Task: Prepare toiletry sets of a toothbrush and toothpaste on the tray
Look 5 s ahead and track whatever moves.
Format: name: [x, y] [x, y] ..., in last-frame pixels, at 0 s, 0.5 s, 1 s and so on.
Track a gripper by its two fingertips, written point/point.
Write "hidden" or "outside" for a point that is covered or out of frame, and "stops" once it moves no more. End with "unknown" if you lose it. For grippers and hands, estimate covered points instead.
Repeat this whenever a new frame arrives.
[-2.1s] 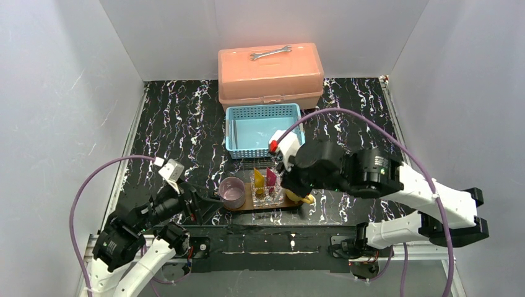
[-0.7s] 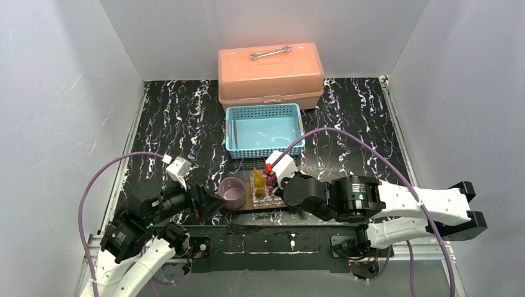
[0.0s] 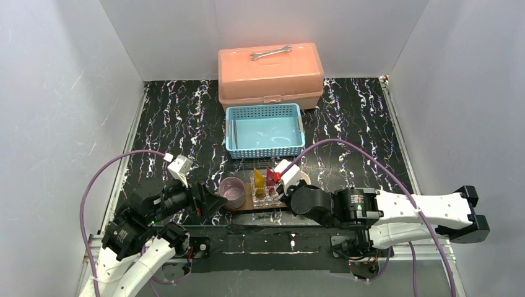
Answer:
right gripper: [280, 195]/[283, 199] [280, 197]/[283, 200] [280, 198]/[284, 201] [281, 199]/[284, 202] [280, 197]/[284, 202] [278, 194]/[284, 202] [268, 174]/[277, 188] [253, 144]/[264, 162] [241, 124]/[251, 146] [230, 119]/[238, 137] [228, 127]/[237, 140]

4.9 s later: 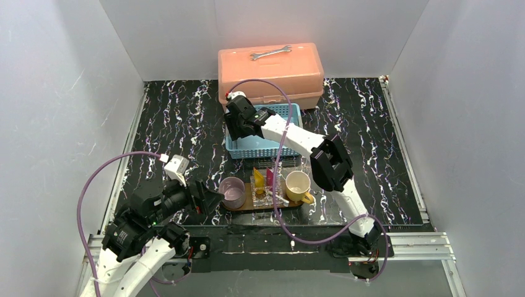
grey toothbrush: [235, 134] [235, 134] [235, 134] [237, 133] [243, 132] [251, 131] [253, 131] [257, 127] [263, 121] [270, 127] [271, 143]
left gripper: [224, 195]/[217, 204] [224, 195]/[217, 204] [224, 195]/[217, 204] [224, 195]/[217, 204] [224, 195]/[217, 204] [224, 195]/[217, 204] [225, 196]/[218, 204] [225, 196]/[219, 204] [228, 194]/[221, 202] [233, 187]/[227, 194] [234, 174]/[228, 182]
right gripper: [228, 126]/[236, 140] [230, 132]/[239, 142] [231, 136]/[238, 142] [235, 138]/[240, 141] [242, 139]/[246, 140] [252, 138]/[256, 137] [254, 137]/[258, 136] [259, 133]/[263, 132] [268, 131]/[273, 129] [277, 139]/[281, 138] [281, 156]/[285, 154]

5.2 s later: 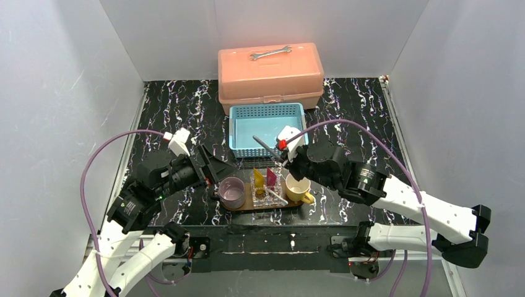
grey toothbrush: [272, 152] [262, 174] [257, 185] [258, 190] [258, 191] [258, 192] [253, 193] [247, 192] [239, 189] [230, 178] [227, 171]
left gripper: [235, 167]/[228, 176] [238, 165]/[231, 173] [242, 171]/[236, 178] [245, 180]/[239, 186] [243, 184]/[239, 189] [241, 188]/[239, 191] [239, 190]/[237, 192] [229, 193]/[227, 195] [216, 194]/[215, 197] [209, 189]/[208, 191] [208, 184]/[207, 186]
right gripper: [284, 165]/[287, 162] [277, 184]/[279, 181] [273, 193]/[274, 189] [272, 195]/[273, 191] [272, 196]/[273, 192] [272, 197]/[273, 192] [273, 200]/[274, 190] [272, 196]/[278, 183] [267, 188]/[278, 177] [246, 185]/[259, 178] [226, 177]/[239, 171]

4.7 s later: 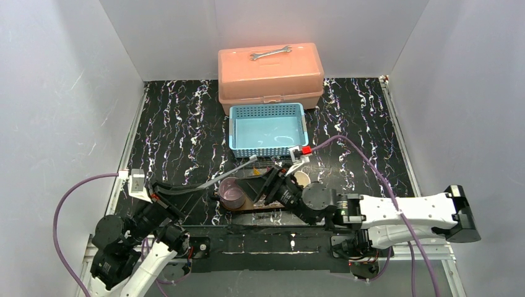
grey toothbrush: [227, 173] [227, 169] [227, 164] [227, 159] [239, 158] [250, 157] hidden hidden hidden hidden hidden
left gripper: [207, 186]/[206, 189] [209, 182]/[208, 185] [210, 180]/[210, 183] [211, 181]/[212, 186] [217, 181]/[215, 188] [223, 182]/[218, 189] [231, 181]/[224, 188] [230, 178]/[226, 189] [229, 181]/[226, 189] [229, 185]/[226, 191] [228, 189]/[226, 192]
right gripper: [235, 181]/[249, 176] [222, 172]/[233, 167] [220, 164]/[228, 161] [224, 160]/[229, 158] [237, 163]/[241, 161] [250, 165]/[254, 163] [246, 181]/[250, 179] [240, 193]/[243, 190] [236, 197]/[239, 193] stops

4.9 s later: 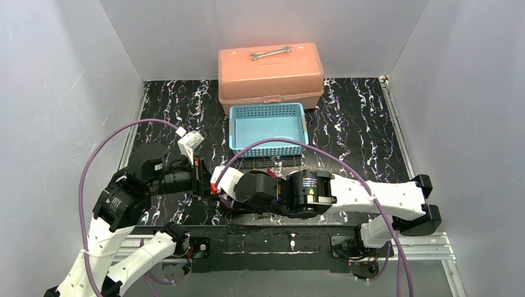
left gripper: [228, 189]/[226, 192] [227, 189]/[226, 193] [229, 186]/[227, 190] [236, 184]/[233, 188] [242, 184]/[238, 189] [248, 187]/[243, 191] [253, 192]/[248, 195] [258, 196]/[253, 197] [261, 198]/[256, 198] [262, 198]/[257, 197] [265, 198]/[252, 192]
right gripper: [234, 199]/[238, 193] [250, 198]/[256, 187] [260, 164]/[270, 175] [269, 153]/[283, 175] [275, 155]/[289, 179] [277, 156]/[291, 181] [277, 158]/[291, 183] [279, 160]/[293, 185] [281, 163]/[294, 186] stops

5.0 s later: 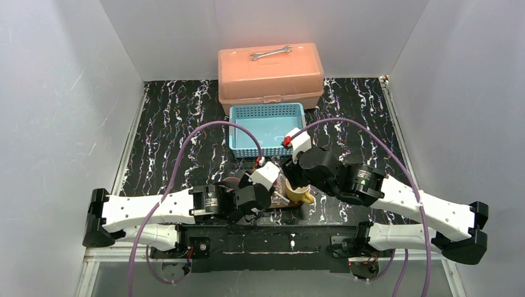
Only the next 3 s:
left gripper: [265, 198]/[252, 192] [272, 191]/[238, 169] [256, 166]/[213, 145] [225, 149]/[209, 158] [200, 142]/[204, 171] [194, 158]/[199, 186] [197, 168]/[198, 193]
right gripper: [282, 165]/[294, 189] [285, 165]/[296, 189] [301, 130]/[306, 160] [325, 121]/[323, 149] [343, 120]/[335, 147] [342, 141]/[337, 164] [333, 153]/[339, 174]

